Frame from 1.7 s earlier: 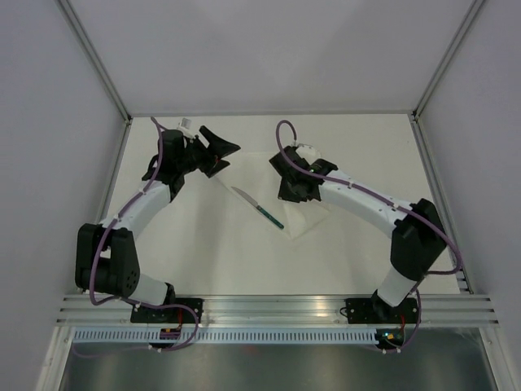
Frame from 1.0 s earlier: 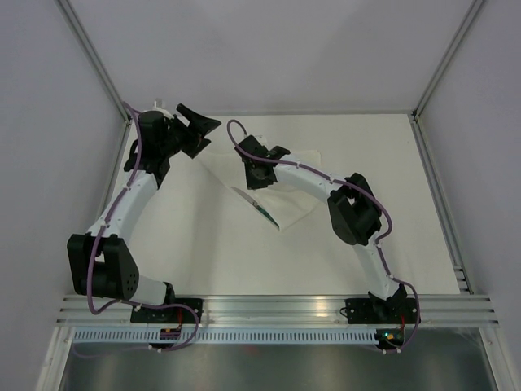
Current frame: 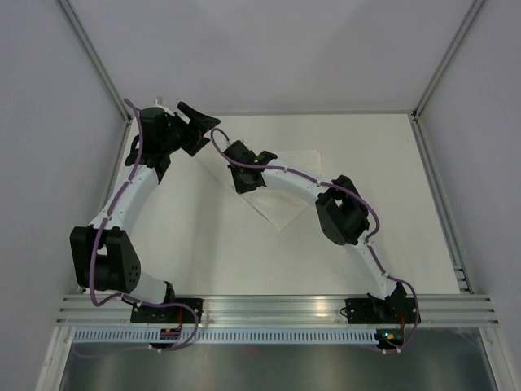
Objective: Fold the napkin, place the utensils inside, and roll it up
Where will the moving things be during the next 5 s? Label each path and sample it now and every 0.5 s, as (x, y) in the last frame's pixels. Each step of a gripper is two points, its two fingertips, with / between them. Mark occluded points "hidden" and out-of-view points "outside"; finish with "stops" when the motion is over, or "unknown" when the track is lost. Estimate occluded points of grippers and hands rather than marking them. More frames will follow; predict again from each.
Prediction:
robot's left gripper: (209, 138)/(218, 121) (208, 139)/(218, 122) (207, 138)/(217, 121) (206, 140)/(216, 123) (198, 145)/(207, 126) (195, 150)/(204, 131) (193, 163)/(201, 147) (194, 159)/(201, 146) (196, 157)/(200, 149) (197, 155)/(199, 152) (207, 146)/(207, 146)
robot's right gripper: (241, 191)/(242, 191) (234, 193)/(249, 189) (242, 183)/(250, 181) (242, 185)/(242, 185) (235, 188)/(237, 187) (240, 177)/(243, 177) (251, 168)/(254, 168) (255, 169)/(258, 169) (257, 170)/(259, 170) (261, 171)/(263, 171) (263, 167)/(265, 167)

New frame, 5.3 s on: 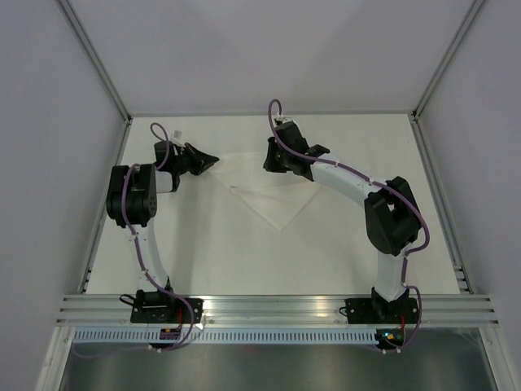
white cloth napkin: (274, 183) (279, 184) (284, 185) (286, 187) (286, 187) (286, 187) (286, 187) (286, 187) (286, 187) (286, 190) (287, 195)
robot's left gripper: (219, 158)/(219, 158) (252, 165)/(252, 165) (269, 188)/(269, 188) (277, 199)/(277, 199) (282, 207)/(284, 207) (280, 209)/(288, 208) (279, 186)/(288, 183) (263, 189)/(269, 185) (261, 199)/(268, 196) (259, 204)/(265, 200) (252, 205)/(257, 201)
robot's right gripper: (265, 165)/(267, 166) (271, 159)/(273, 159) (274, 160)/(276, 160) (274, 160)/(276, 160) (277, 166)/(279, 166) (279, 167)/(281, 167) (295, 172)/(297, 172) (281, 205)/(281, 205) (284, 219)/(284, 219) (281, 222)/(281, 222) (267, 229)/(267, 229)

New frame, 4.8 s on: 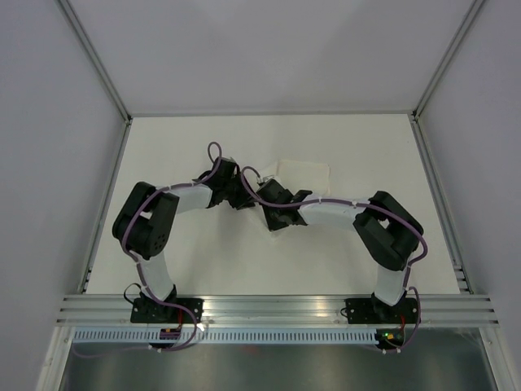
robot's left gripper: (255, 203)/(260, 200) (253, 196)/(260, 192) (233, 168)/(240, 161) (221, 188)/(229, 179) (222, 189)/(230, 181) (222, 189)/(230, 181) stops
robot's right gripper: (271, 227)/(271, 227) (270, 228)/(271, 228) (266, 215)/(269, 214) (246, 220)/(252, 216) (245, 219)/(255, 211) (245, 218)/(252, 213) (249, 217)/(254, 214) (248, 217)/(253, 214) (248, 217)/(254, 214) (248, 217)/(252, 215) (247, 216)/(249, 215)

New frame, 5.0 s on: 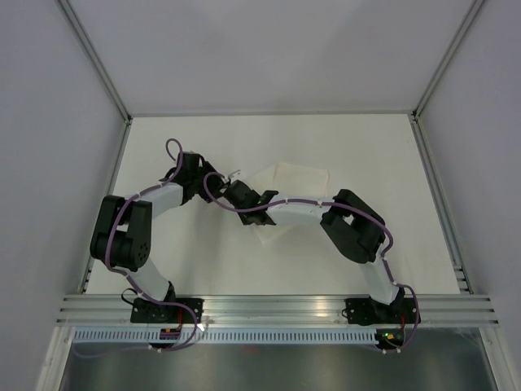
robot's left gripper: (223, 193)/(231, 185) (224, 193)/(231, 185) (229, 202)/(238, 193) (234, 212)/(245, 202) (233, 209)/(242, 200) (240, 205)/(242, 203) (240, 204)/(240, 204) (241, 205)/(241, 205) stops

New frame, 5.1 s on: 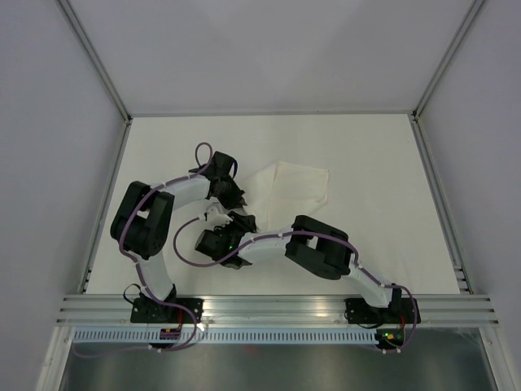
robot's left gripper: (245, 205)/(245, 205) (246, 205)/(246, 205) (246, 205)/(246, 205) (242, 206)/(246, 202) (231, 185)/(237, 178) (226, 180)/(232, 173) (236, 201)/(242, 195) (242, 204)/(247, 198) (242, 204)/(247, 200) (248, 197)/(248, 197) (253, 201)/(253, 201)

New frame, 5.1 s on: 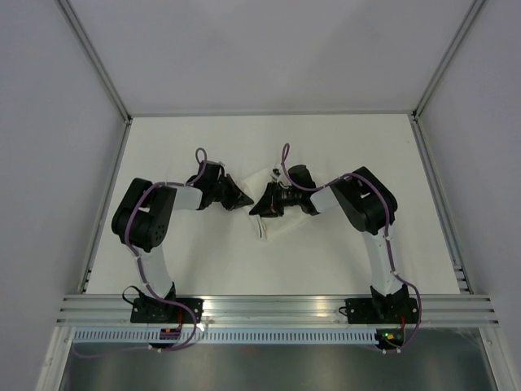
white cloth napkin: (284, 197) (277, 187) (272, 181) (272, 181) (272, 181) (275, 185) (280, 191) (281, 191) stops
robot's left gripper: (253, 201)/(253, 201) (252, 200)/(252, 200) (252, 200)/(252, 200) (252, 200)/(252, 200) (252, 200)/(252, 200) (252, 200)/(252, 200) (251, 202)/(251, 202) (251, 201)/(251, 201) (248, 196)/(253, 193) (239, 191)/(242, 189) (249, 197)/(250, 195)
robot's right gripper: (252, 215)/(253, 216) (257, 205)/(266, 208) (266, 202)/(278, 200) (258, 216)/(266, 210) (256, 218)/(260, 215) (258, 217)/(258, 217) (247, 213)/(247, 213) (257, 209)/(257, 209) (258, 208)/(258, 208) (260, 207)/(260, 207) (263, 207)/(263, 207)

